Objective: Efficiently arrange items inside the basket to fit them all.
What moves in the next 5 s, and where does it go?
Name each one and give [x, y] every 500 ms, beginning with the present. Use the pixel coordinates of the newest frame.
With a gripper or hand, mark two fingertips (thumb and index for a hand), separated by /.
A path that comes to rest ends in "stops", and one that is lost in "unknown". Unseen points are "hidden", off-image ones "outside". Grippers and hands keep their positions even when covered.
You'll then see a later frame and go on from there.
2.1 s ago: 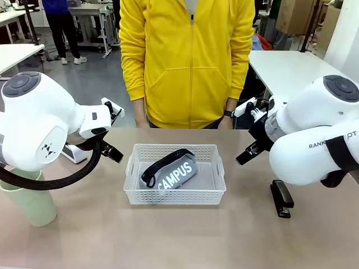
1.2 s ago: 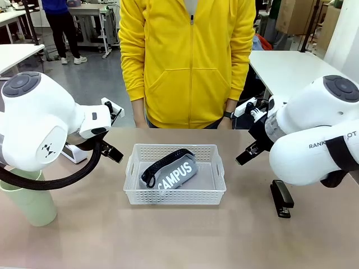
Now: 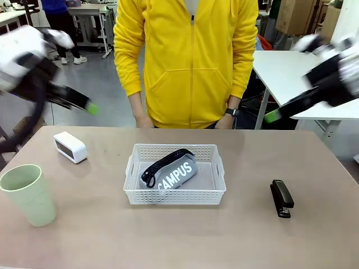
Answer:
gray CAMPUS pencil case: [169, 171] [169, 171] [168, 165] [190, 167] [205, 170] stops
hand on the left: [153, 129]/[148, 137] [162, 113]/[161, 126] [164, 138]/[149, 150] [191, 162]/[178, 178] [196, 144]/[189, 158] [169, 130]/[164, 140] [139, 132]/[135, 141] [132, 133]/[129, 142] [130, 133]/[126, 142] [135, 132]/[131, 141] [151, 131]/[147, 140]
hand on the right: [215, 130]/[219, 138] [201, 114]/[202, 126] [185, 134]/[189, 140] [190, 144]/[198, 154] [204, 131]/[216, 141] [207, 127]/[217, 135] [204, 132]/[209, 141] [203, 133]/[207, 142] [203, 133]/[206, 142] [203, 132]/[206, 141] [217, 133]/[220, 142]
robot's left gripper: [96, 113]/[75, 107] outside outside outside outside outside [16, 123]/outside [49, 140]/[25, 140] [62, 139]/[40, 138] [63, 139]/[40, 138] [61, 145]/[47, 138]
robot's right gripper: [282, 111]/[265, 120] outside outside outside stops

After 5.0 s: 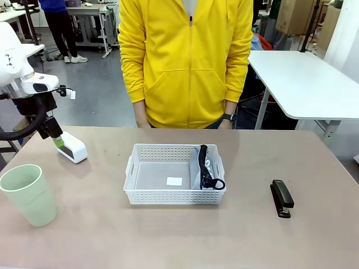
white digital clock: [70, 147] [70, 147] [70, 147] [70, 147] [70, 147] [70, 147] [70, 147] [71, 147] [72, 147] [65, 136] [37, 124]
robot's left gripper: [61, 145]/[47, 138] [40, 151]/[51, 138] [36, 146]/[63, 136] [37, 146]/[64, 136] [49, 144]/[71, 131] [54, 147]/[76, 135] [59, 154]/[80, 143] [70, 150]/[73, 149] [71, 150]/[72, 149] [60, 145]/[71, 139] [31, 128]/[41, 118]

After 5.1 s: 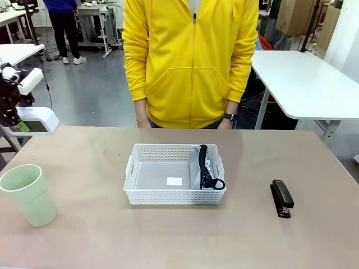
white digital clock: [31, 121] [38, 121] [75, 118] [142, 122] [172, 139] [171, 157] [170, 169] [169, 173] stops
hand on the left: [152, 132]/[148, 141] [152, 132]/[148, 141] [153, 132]/[148, 141] [153, 132]/[149, 141] [153, 132]/[149, 141] [153, 132]/[149, 141] [153, 132]/[149, 141] [152, 132]/[148, 141] [151, 132]/[148, 141] [152, 130]/[148, 139] [153, 124]/[149, 132]
hand on the right: [217, 133]/[220, 142] [217, 133]/[220, 142] [217, 133]/[221, 142] [218, 133]/[221, 142] [218, 133]/[222, 142] [218, 133]/[222, 142] [218, 133]/[221, 142] [217, 133]/[220, 142] [216, 132]/[219, 141] [216, 131]/[219, 139] [215, 125]/[219, 132]
robot's left gripper: [28, 130]/[37, 120] [30, 132]/[39, 121] [67, 122]/[73, 112] [148, 126]/[149, 118] [178, 155]/[176, 146] [171, 163]/[170, 153] [170, 181]/[169, 172] [170, 180]/[169, 172] [169, 184]/[168, 172] [168, 176]/[166, 159] [141, 137]/[136, 120]

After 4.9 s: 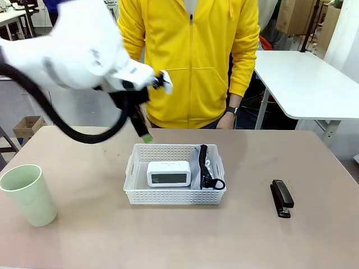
white digital clock: [169, 174] [169, 174] [168, 176] [163, 185] stops
hand on the left: [152, 127]/[149, 136] [154, 119]/[149, 130] [156, 146]/[140, 170] [160, 159]/[138, 183] [160, 154]/[135, 177] [145, 109]/[142, 115] [136, 130]/[132, 138] [134, 133]/[131, 142] [141, 133]/[137, 142] [151, 132]/[146, 141] [157, 131]/[153, 140]
hand on the right: [216, 129]/[219, 137] [206, 119]/[211, 128] [182, 143]/[190, 168] [183, 157]/[188, 182] [178, 151]/[189, 178] [183, 112]/[181, 118] [203, 131]/[206, 140] [208, 133]/[211, 142] [213, 134]/[216, 142] [218, 133]/[221, 142] [222, 133]/[224, 142]
robot's left gripper: [151, 144]/[147, 126] [73, 128]/[66, 119] outside outside stops
robot's right gripper: outside outside outside outside outside outside outside outside [326, 167]/[301, 168] [322, 175]/[295, 180] [321, 174]/[292, 178]

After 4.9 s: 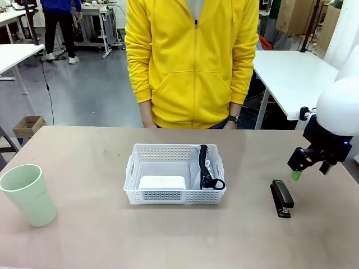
black stapler: [282, 198] [282, 198] [282, 198] [282, 198] [284, 198] [285, 197] [282, 182] [275, 163] [272, 157] [255, 154] [200, 146]
hand on the left: [158, 131]/[154, 140] [154, 131]/[150, 140] [151, 131]/[146, 140] stops
hand on the right: [223, 133]/[225, 142] [220, 133]/[222, 142] [217, 133]/[219, 142] stops
robot's right gripper: [323, 174]/[295, 179] [307, 188]/[277, 189] [300, 205]/[271, 204] [292, 206]/[276, 205] [285, 203]/[280, 202] [289, 200]/[278, 200] [286, 196]/[275, 197] [273, 155]/[265, 161] [269, 157]/[264, 163] [258, 154]/[253, 162] [196, 143]/[192, 151]

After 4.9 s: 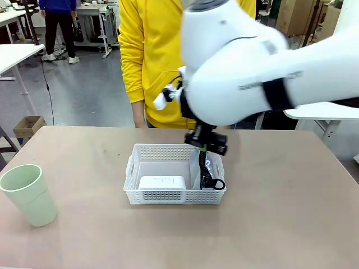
white digital clock: [162, 188] [162, 188] [157, 188] [155, 190] [155, 192] [155, 195] stops
black stapler: [206, 142] [176, 162] [170, 168] [169, 170] [169, 176] [168, 181] [168, 182] [168, 182] [168, 182] [168, 182] [162, 180]
hand on the left: [148, 132]/[144, 141] [149, 132]/[145, 141] [149, 132]/[145, 141] [149, 132]/[145, 141] [149, 132]/[145, 141] [149, 132]/[145, 141] [149, 132]/[145, 141] [152, 128]/[148, 137] [157, 121]/[157, 131] [158, 142]/[156, 154] [153, 163]/[142, 181]
hand on the right: [215, 133]/[218, 142] outside outside outside outside outside [215, 133]/[218, 142] [210, 129]/[212, 138] [199, 116]/[194, 127] [189, 133]/[185, 151] [179, 153]/[180, 175]
robot's right gripper: [207, 141]/[202, 149] [174, 162]/[169, 170] [171, 164]/[167, 171] [170, 171]/[166, 178] [173, 163]/[163, 181] [174, 162]/[164, 179] [177, 152]/[166, 170] [223, 127]/[208, 142] [300, 134]/[295, 139] [341, 165]/[347, 155] [339, 160]/[343, 153]

